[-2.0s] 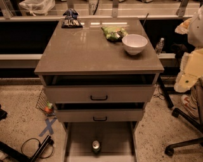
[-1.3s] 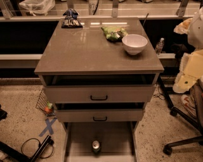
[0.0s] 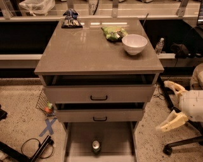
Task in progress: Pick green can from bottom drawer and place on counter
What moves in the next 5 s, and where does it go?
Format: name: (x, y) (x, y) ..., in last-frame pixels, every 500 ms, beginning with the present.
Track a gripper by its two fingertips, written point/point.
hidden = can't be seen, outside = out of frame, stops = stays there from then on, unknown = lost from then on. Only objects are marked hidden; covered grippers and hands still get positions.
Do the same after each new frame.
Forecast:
robot gripper: (164, 83)/(157, 129) (164, 84)/(156, 131) (154, 94)/(146, 137) (142, 105)/(134, 145) (135, 112)/(126, 150) (127, 120)/(119, 154) (116, 126)/(109, 160) (106, 133)/(101, 161) (100, 137)/(97, 161) (96, 138)/(95, 161) (96, 137)/(94, 161)

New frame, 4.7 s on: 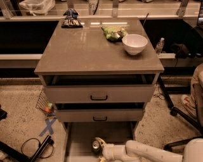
green can: (96, 147) (96, 147) (96, 147) (96, 147) (96, 146) (95, 146) (95, 146) (98, 146) (106, 140) (114, 132) (117, 123)
robot gripper: (96, 138)/(94, 161) (96, 136)/(94, 161) (97, 134)/(94, 161) (98, 132)/(94, 159) (95, 135)/(91, 154) (92, 138)/(89, 149) (91, 140)/(89, 148) (94, 139)/(92, 148) (102, 132)/(100, 142) (109, 122)/(107, 131) (112, 111)/(109, 121)

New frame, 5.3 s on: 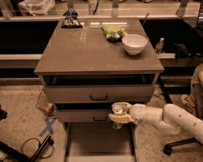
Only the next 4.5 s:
green can: (117, 117) (117, 107) (117, 97) (113, 84) (100, 65) (88, 46) (75, 39) (67, 43) stops
robot gripper: (112, 106)/(109, 115) (112, 95)/(108, 105) (112, 85)/(107, 94) (107, 71)/(103, 80) (95, 51)/(90, 59) (82, 32)/(77, 39) (69, 26)/(64, 32) (61, 31)/(56, 37) stops

